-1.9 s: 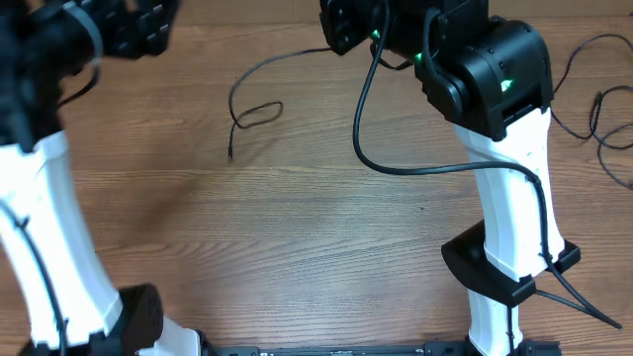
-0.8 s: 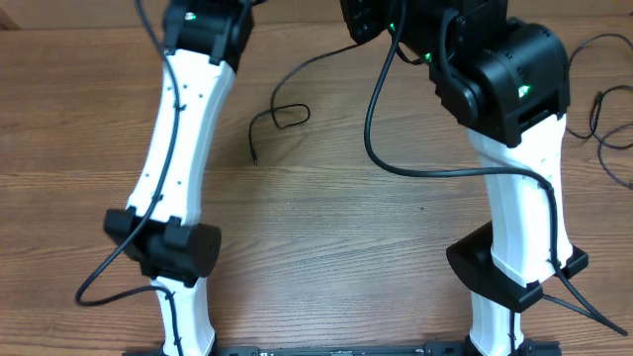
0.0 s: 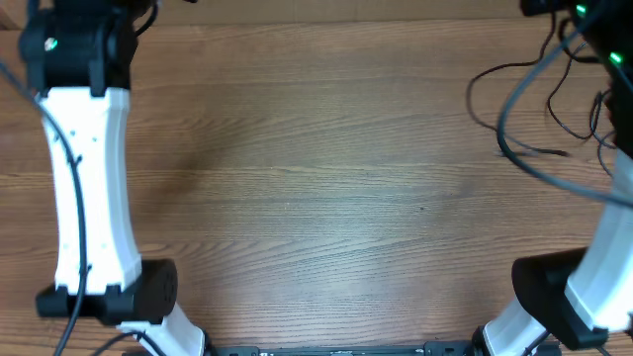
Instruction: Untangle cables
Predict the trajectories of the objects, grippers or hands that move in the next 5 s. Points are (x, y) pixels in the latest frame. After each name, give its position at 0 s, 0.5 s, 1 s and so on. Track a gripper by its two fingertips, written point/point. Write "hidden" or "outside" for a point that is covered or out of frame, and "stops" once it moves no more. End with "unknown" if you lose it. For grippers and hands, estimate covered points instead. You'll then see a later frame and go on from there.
black USB cable: (516, 99) (552, 111) (594, 203) (615, 235) (616, 228) (613, 203) (610, 153) (609, 181) (609, 229) (616, 241) (622, 231)

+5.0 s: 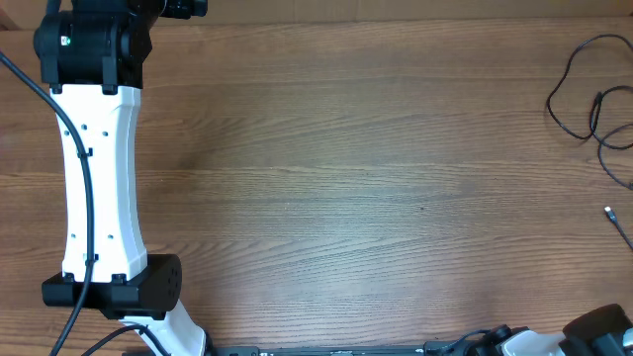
black USB cable: (622, 231) (613, 220) (611, 211) (608, 213) (606, 214) (602, 214) (596, 211) (593, 210) (599, 210) (611, 209) (617, 209)
robot's right gripper: outside outside outside (626, 147)/(626, 147) outside (605, 183)/(628, 210) (607, 125)/outside (585, 147)/(585, 147) (547, 188)/(547, 188) (617, 229)/(617, 229) outside

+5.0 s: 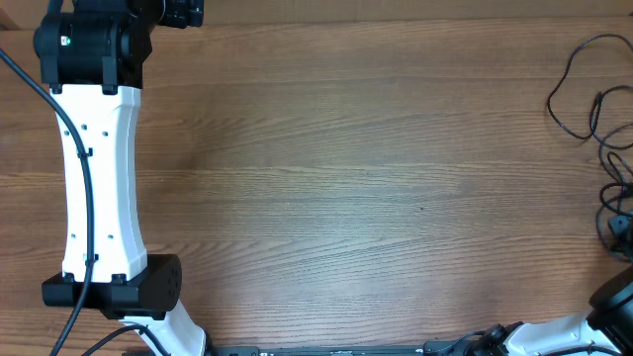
robot's right gripper: outside (605, 101)/(605, 101) outside outside outside outside outside outside outside (580, 292)/outside (504, 202)/(572, 187)

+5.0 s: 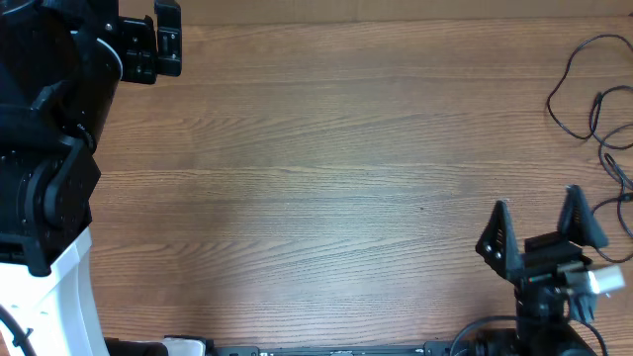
robot's left gripper: outside outside/(169, 4) outside/(171, 4) outside/(171, 5) outside/(172, 7) outside/(173, 13) outside/(173, 13) outside/(173, 14) (81, 2)/(174, 19) (99, 62)/(183, 79) outside
robot's right gripper: (504, 202)/(572, 187) (477, 188)/(533, 182) (457, 196)/(506, 194) (449, 201)/(495, 202) (447, 204)/(492, 205) (439, 205)/(484, 203) (451, 199)/(499, 196) (463, 196)/(512, 197) stops

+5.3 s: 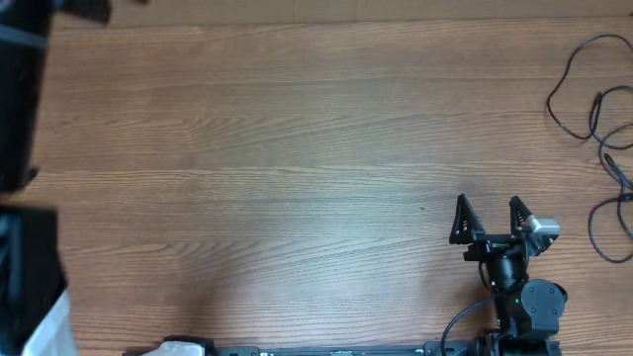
robot's left gripper: outside outside/(77, 62) (47, 179)/(171, 213) (126, 199)/(214, 222) (173, 193)/(241, 214) (178, 190)/(238, 205) (172, 209)/(224, 208) stops

